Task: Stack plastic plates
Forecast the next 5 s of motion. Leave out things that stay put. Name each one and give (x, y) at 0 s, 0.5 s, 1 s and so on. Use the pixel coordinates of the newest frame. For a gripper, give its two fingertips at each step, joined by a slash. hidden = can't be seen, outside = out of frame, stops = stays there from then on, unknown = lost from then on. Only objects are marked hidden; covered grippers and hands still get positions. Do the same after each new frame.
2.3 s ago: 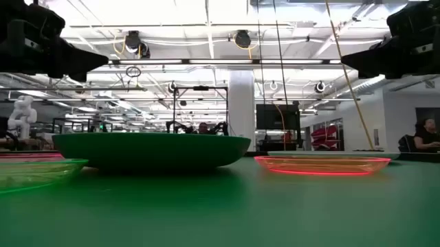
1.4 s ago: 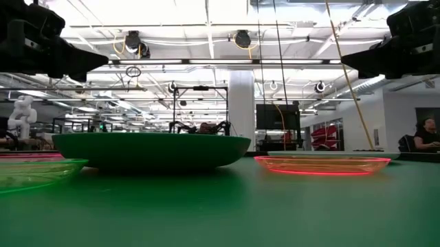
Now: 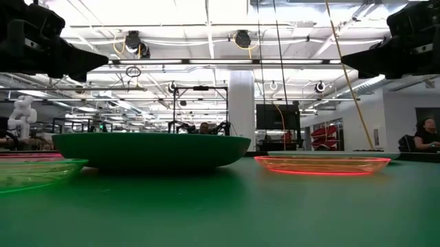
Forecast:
robot's left gripper: (107, 62)/(107, 62) (107, 62)/(107, 62) (107, 62)/(107, 62) (107, 62)/(107, 62) (107, 62)/(107, 62) (108, 56)/(107, 56) (108, 54)/(107, 54) (108, 53)/(107, 53) (102, 31)/(102, 31) outside (118, 17)/(117, 16)
robot's right gripper: (344, 72)/(344, 72) (344, 72)/(344, 72) (344, 72)/(344, 72) (343, 45)/(343, 46) (334, 10)/(334, 10) outside outside outside (299, 8)/(299, 9) (284, 31)/(284, 32) (271, 61)/(271, 61)

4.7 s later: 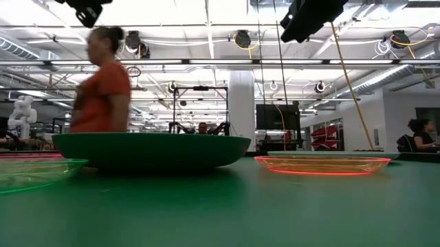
dark green plate: (151, 152) (151, 152) (151, 152) (151, 152) (151, 152) (178, 152) (182, 131) (178, 105) (200, 92) (239, 88) (275, 87)
robot's left gripper: (115, 5)/(115, 5) (115, 12)/(114, 12) (107, 17)/(106, 17) (111, 9)/(110, 9) (111, 8)/(111, 8) (111, 8)/(111, 8) (111, 8)/(111, 8) (112, 8)/(111, 8) (112, 7)/(111, 7) stops
robot's right gripper: (282, 42)/(282, 42) (251, 67)/(251, 67) (235, 112)/(228, 112) (226, 139)/(212, 134) (230, 154)/(220, 148) (228, 154)/(226, 153) (226, 151)/(226, 151) (222, 121)/(222, 121) (247, 83)/(247, 83) (276, 77)/(275, 77) (296, 89)/(296, 89)

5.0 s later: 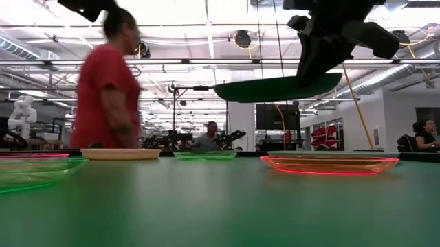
dark green plate: (277, 88) (298, 95) (321, 114) (327, 123) (331, 130) (333, 136) (332, 141) (331, 146) stops
robot's left gripper: (113, 4)/(112, 4) (125, 6)/(125, 6) (135, 15)/(134, 14) stops
robot's right gripper: (297, 90)/(297, 89) (310, 95)/(310, 95) (323, 116)/(323, 116) (330, 128)/(330, 128) (327, 131)/(327, 131) (325, 139)/(325, 139) (324, 148)/(324, 148) (326, 150)/(326, 149) (327, 152)/(327, 150) (327, 152)/(326, 148) (327, 144)/(325, 139)

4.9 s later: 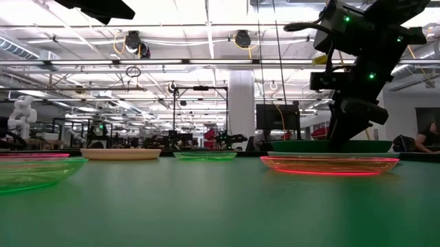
robot's left gripper: (135, 16)/(134, 15) (134, 16)/(134, 15) (136, 12)/(135, 12) (137, 10)/(136, 10) (137, 10)/(136, 10) (137, 10)/(136, 10) (137, 10)/(136, 10) (137, 10)/(136, 10) outside outside outside
robot's right gripper: (327, 150)/(326, 144) (325, 123)/(322, 121) (335, 76)/(320, 78) (428, 53)/(386, 63) outside/(417, 75) outside/(438, 131) outside outside outside (371, 53)/(371, 53) (315, 57)/(315, 57)

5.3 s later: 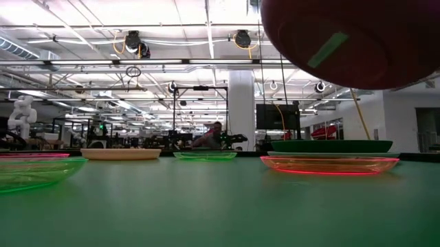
magenta plate: (359, 29) (351, 50) (349, 45) (338, 29) (330, 29) (329, 38) (326, 48) (328, 59) (331, 62) (336, 70) (336, 77)
robot's left gripper: outside outside (298, 20)/(290, 38) (295, 29)/(293, 34) (294, 32)/(292, 36) (295, 32)/(294, 36) (290, 42)/(289, 45) (293, 53)/(291, 57) (293, 55)/(291, 58) (291, 55)/(290, 59) (288, 38)/(289, 52)
robot's right gripper: (305, 68)/(305, 68) (301, 86)/(301, 86) (302, 85)/(302, 85) (299, 81)/(296, 85) (294, 55)/(291, 61) outside/(317, 8) outside outside/(383, 13) (391, 30)/(371, 40) (395, 51)/(392, 52) (385, 60)/(384, 60)

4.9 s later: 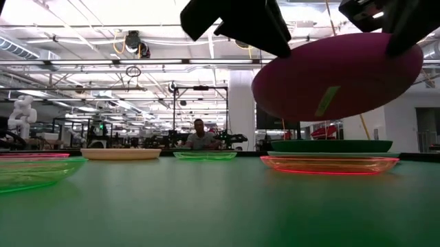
magenta plate: (338, 77) (330, 79) (323, 83) (319, 89) (319, 101) (325, 122) (329, 128) (333, 134) (331, 134) (324, 133) (329, 134)
robot's left gripper: (288, 39)/(288, 52) (263, 28)/(265, 35) (210, 43)/(210, 52) (161, 66)/(160, 69) (167, 70)/(166, 72) (173, 71)/(172, 72) (174, 73)/(174, 74) (176, 75)/(176, 76) stops
robot's right gripper: (387, 57)/(387, 57) (367, 66)/(366, 66) (353, 74)/(353, 74) (331, 88)/(331, 87) (323, 111)/(323, 111) (327, 126)/(327, 126) (329, 124)/(329, 124) (335, 136)/(335, 136) (330, 135)/(330, 135) (323, 132)/(323, 132) (327, 136)/(327, 135)

